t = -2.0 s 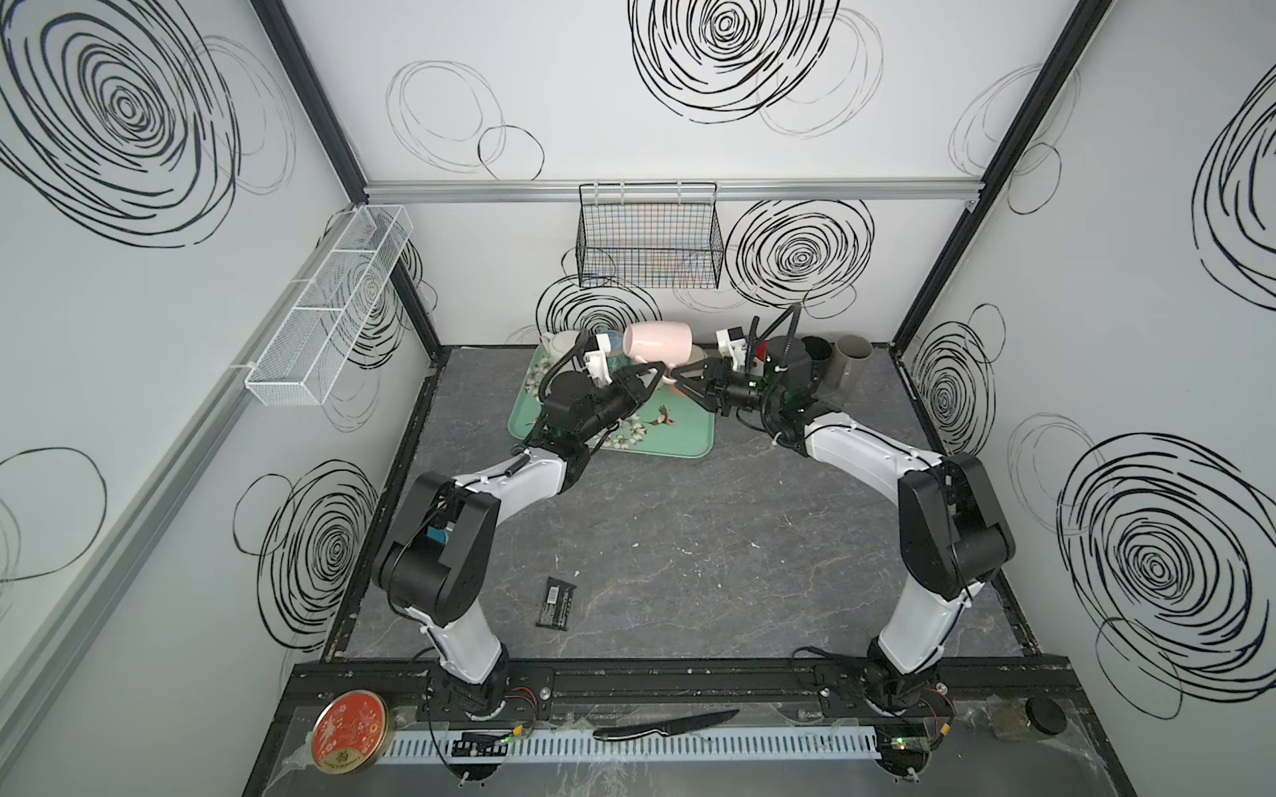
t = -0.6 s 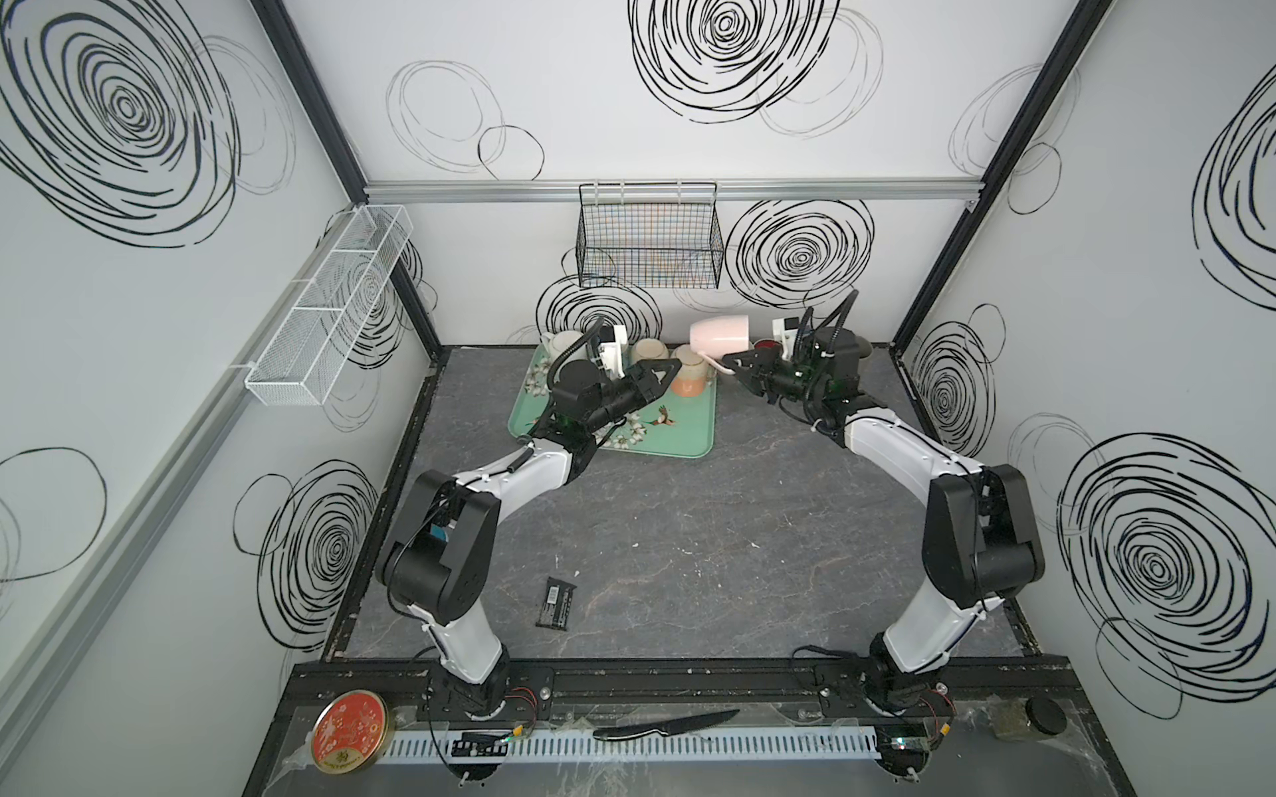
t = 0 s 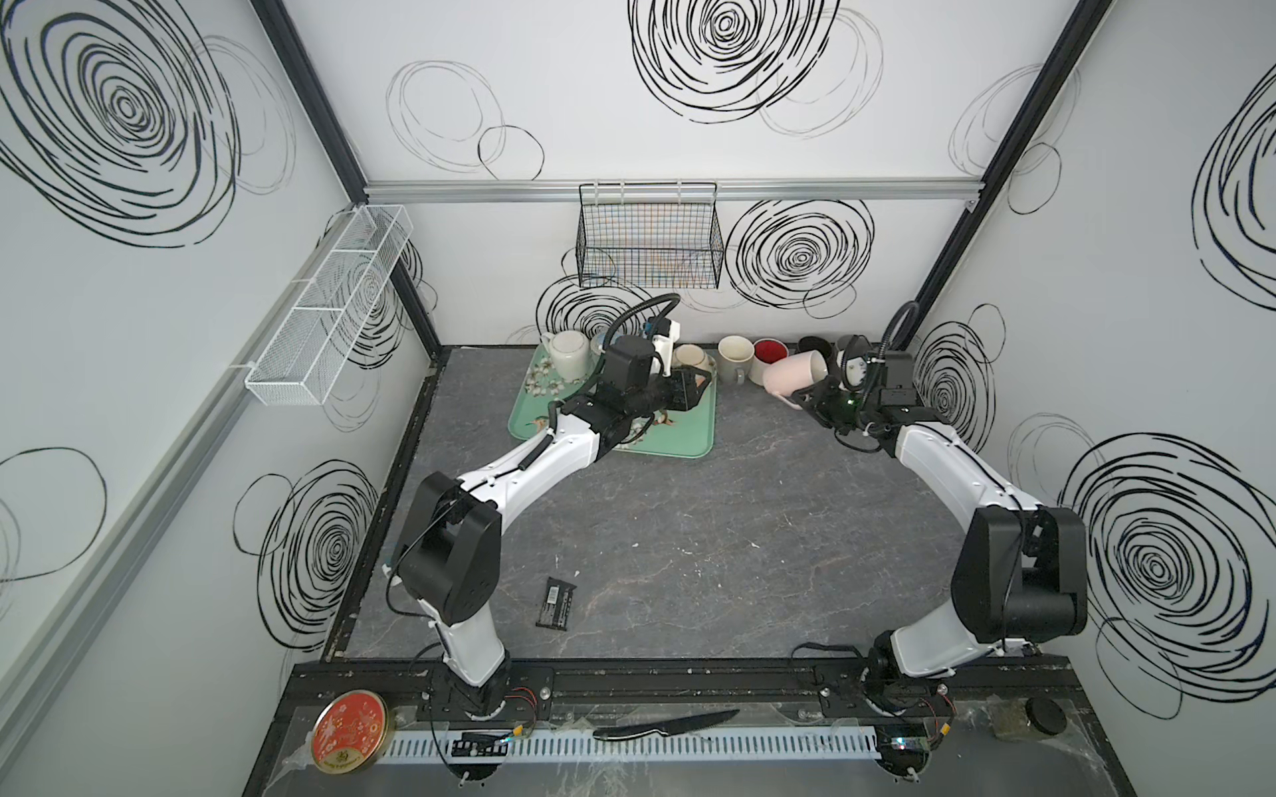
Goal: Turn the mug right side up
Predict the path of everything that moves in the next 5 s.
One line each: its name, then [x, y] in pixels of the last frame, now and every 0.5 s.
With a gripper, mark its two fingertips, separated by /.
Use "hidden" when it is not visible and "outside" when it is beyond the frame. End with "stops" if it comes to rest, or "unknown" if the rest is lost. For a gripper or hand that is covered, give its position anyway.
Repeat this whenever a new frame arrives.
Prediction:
pink mug: [794, 375] [752, 393] [744, 395] [740, 397] [740, 397] [740, 397] [740, 397] hidden hidden hidden hidden
white mug: [568, 357] [568, 357] [568, 357] [568, 357] [568, 357] [568, 357] [568, 357] [569, 359] [571, 362] [572, 365] [586, 393]
left gripper: [706, 371]/[710, 381] [692, 385]/[694, 398] [681, 383]/[681, 397] [670, 381]/[670, 395] [647, 373]/[647, 387] [571, 354]/[573, 368] [558, 336]/[560, 350] [562, 337]/[564, 351] [567, 343]/[569, 357] [572, 349]/[574, 363] [588, 375]/[590, 391]
right gripper: [794, 393]/[797, 400] [756, 406]/[760, 414] [741, 409]/[747, 414] [730, 410]/[739, 415] [727, 410]/[738, 416] [731, 405]/[738, 416] [709, 409]/[715, 423] [700, 413]/[706, 427] [695, 417]/[701, 430] [690, 420]/[696, 432] [684, 424]/[692, 436]

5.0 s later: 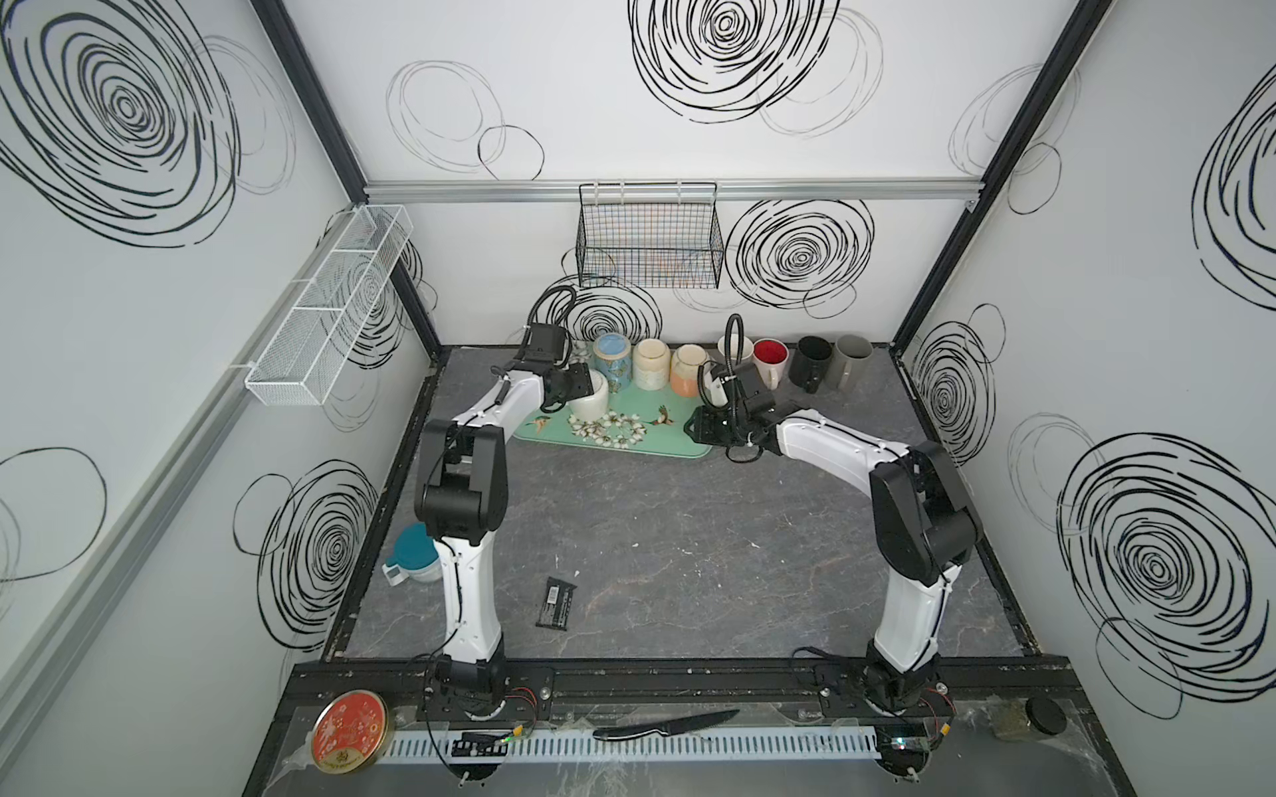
white mug: [586, 393] [586, 395] [592, 408] [620, 412] [623, 412] [624, 412] [624, 410] [624, 408] [621, 403] [607, 374] [622, 353]
left gripper: [588, 375]/[590, 391] [562, 351]/[566, 367] [564, 395]/[568, 408] [594, 404]/[598, 418] [625, 417]/[625, 431] [634, 418]/[633, 432] [623, 415]/[622, 429] [626, 422]/[623, 434] [634, 424]/[629, 434] [614, 397]/[614, 407] [622, 380]/[625, 389]
right gripper: [684, 424]/[692, 436] [674, 432]/[682, 444] [662, 430]/[670, 442] [646, 436]/[654, 448] [652, 444]/[660, 455] [649, 436]/[656, 447] [639, 422]/[645, 434] [642, 428]/[648, 439] [674, 406]/[682, 418] [685, 396]/[693, 408] [679, 383]/[686, 396]

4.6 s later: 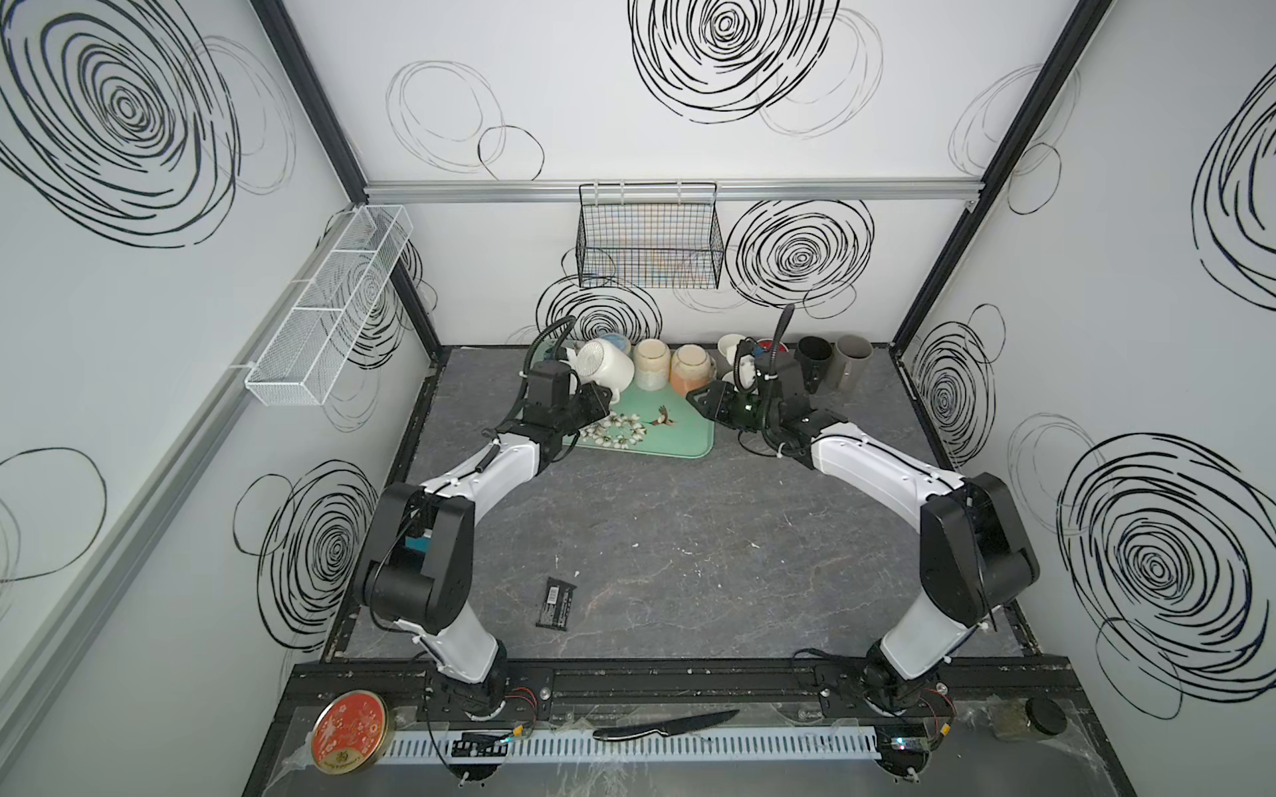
white mug: [604, 367] [626, 350] [649, 333] [659, 321] [665, 322] [682, 325] [738, 341] [799, 381] [796, 411] [787, 417] [783, 411]
left gripper: [608, 391]/[610, 400] [626, 377]/[628, 386] [643, 364]/[647, 372] [650, 354]/[655, 362] [656, 356]/[660, 364] [664, 353]/[668, 363] [674, 355]/[676, 365] [681, 379]/[681, 391] [682, 387]/[682, 399] [675, 387]/[675, 399] [670, 384]/[670, 396]
right gripper: [686, 395]/[694, 406] [678, 380]/[684, 393] [669, 366]/[674, 380] [667, 355]/[671, 369] [673, 356]/[676, 368] [682, 355]/[686, 363] [734, 367]/[738, 375] [793, 405]/[797, 413] [795, 435]/[799, 441] [788, 438]/[794, 446] [783, 430]/[790, 436]

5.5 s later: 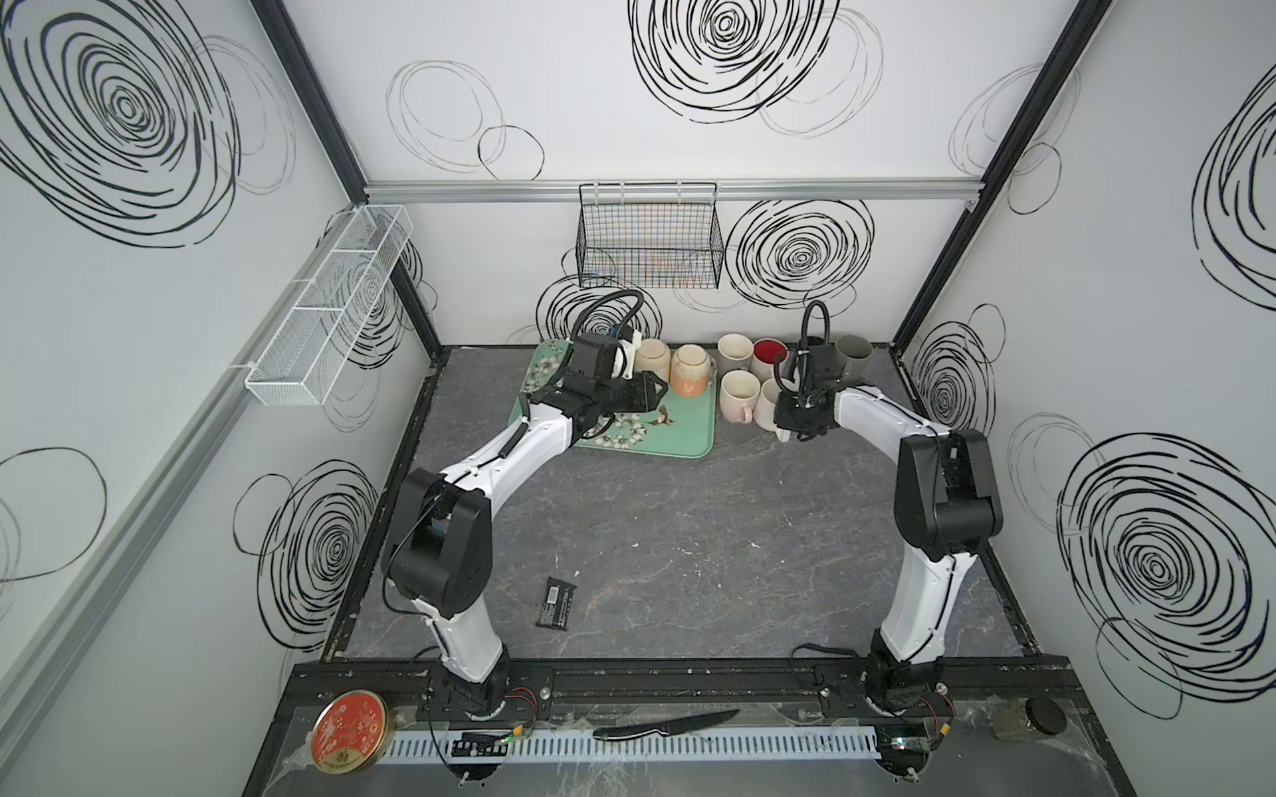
blue patterned mug: [610, 359] [610, 359] [610, 359] [610, 359] [610, 359] [610, 359] [614, 362] [633, 391] [642, 406] stops
left gripper: [666, 383]/[666, 395] [664, 384]/[664, 396] [660, 387]/[660, 398] [606, 369]/[608, 385] [586, 335]/[590, 351] [590, 314]/[594, 330] [605, 333]/[607, 347] [627, 374]/[629, 388] [625, 393]/[627, 405] [620, 404]/[623, 416] [614, 416]/[618, 428]
right gripper: [778, 422]/[786, 428] [777, 418]/[785, 425] [776, 410]/[784, 418] [770, 391]/[778, 400] [722, 383]/[730, 395] [682, 371]/[689, 385] [671, 369]/[677, 383] [661, 376]/[667, 390] [659, 384]/[665, 396] [656, 393]/[663, 405] [653, 401]/[661, 413]

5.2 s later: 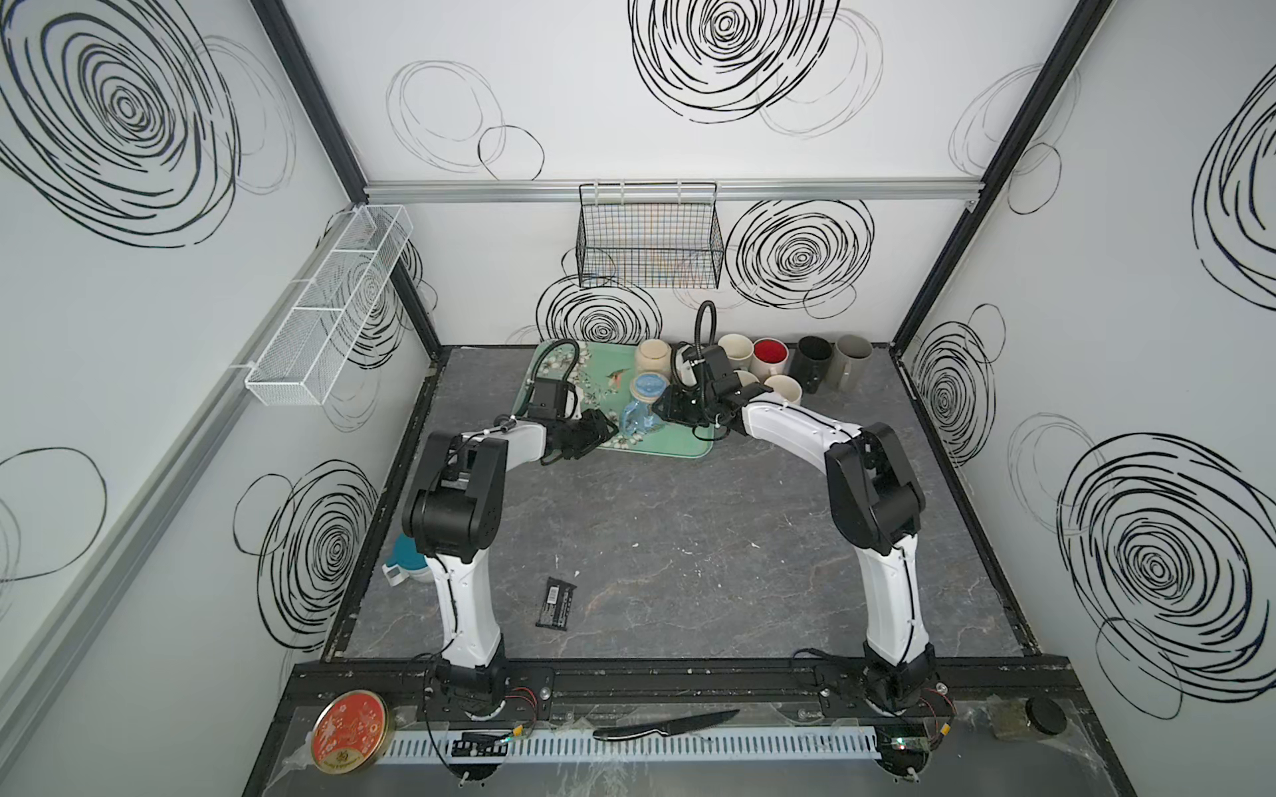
left gripper: [612, 420]/[616, 432] [628, 415]/[628, 429] [644, 410]/[641, 426] [650, 408]/[645, 424] [650, 409]/[644, 423] [652, 412]/[646, 426] [652, 416]/[646, 430] [653, 415]/[647, 428] [654, 413]/[648, 426] [656, 418]/[650, 430] [656, 423]/[650, 435]

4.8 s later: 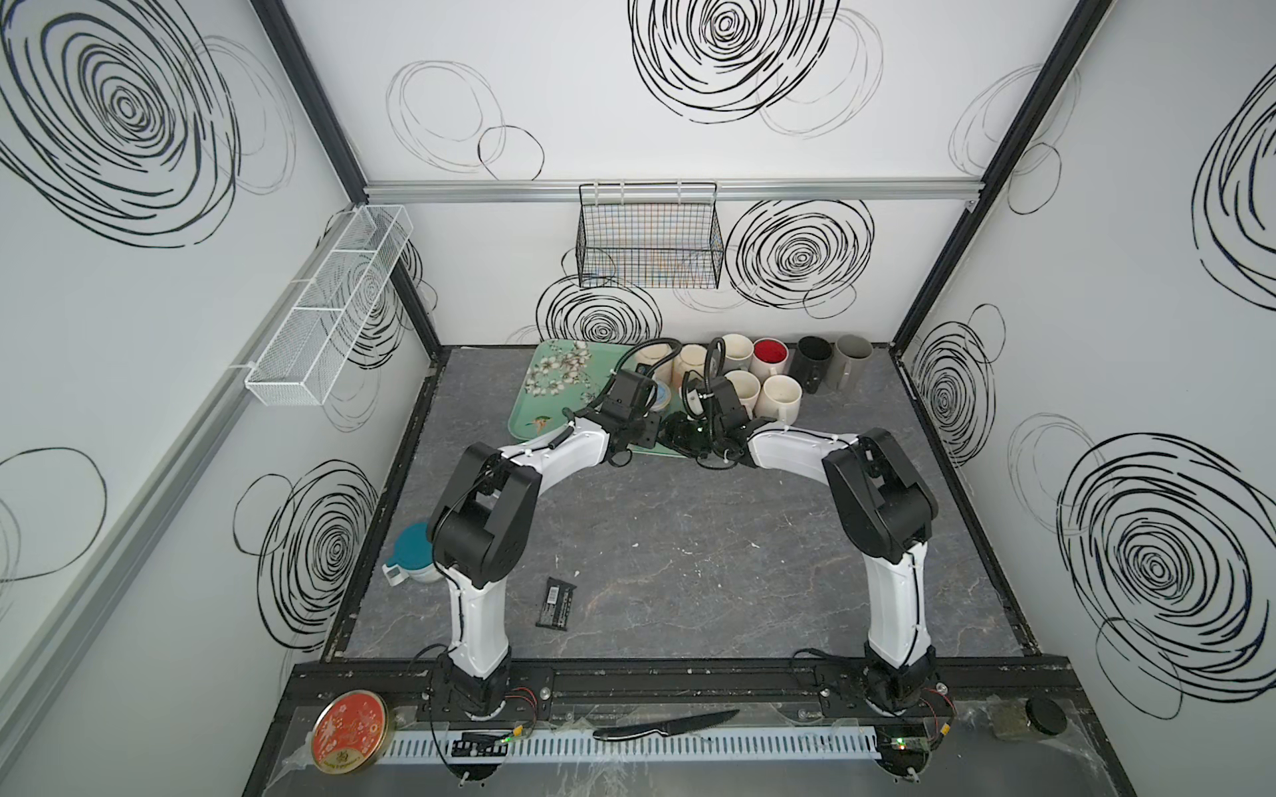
blue patterned mug: [652, 406] [650, 406] [646, 404] [639, 401] [616, 395] [620, 374] [629, 352] [634, 345] [636, 339] [689, 328] [749, 338]
left gripper: [658, 426]/[652, 438] [654, 418]/[648, 430] [657, 413]/[651, 425] [655, 407]/[649, 419] [619, 412]/[620, 422] [624, 387]/[626, 396] [633, 368]/[637, 376] [636, 359]/[640, 367] [642, 355]/[644, 363] [682, 355]/[686, 364] [723, 368]/[726, 378]
right gripper: [656, 430]/[662, 442] [654, 424]/[660, 436] [657, 426]/[663, 438] [667, 425]/[673, 437] [664, 415]/[670, 427] [661, 399]/[667, 411] [656, 367]/[661, 381] [648, 357]/[654, 371] [652, 355]/[658, 367] [702, 347]/[706, 357] [763, 355]/[767, 363]

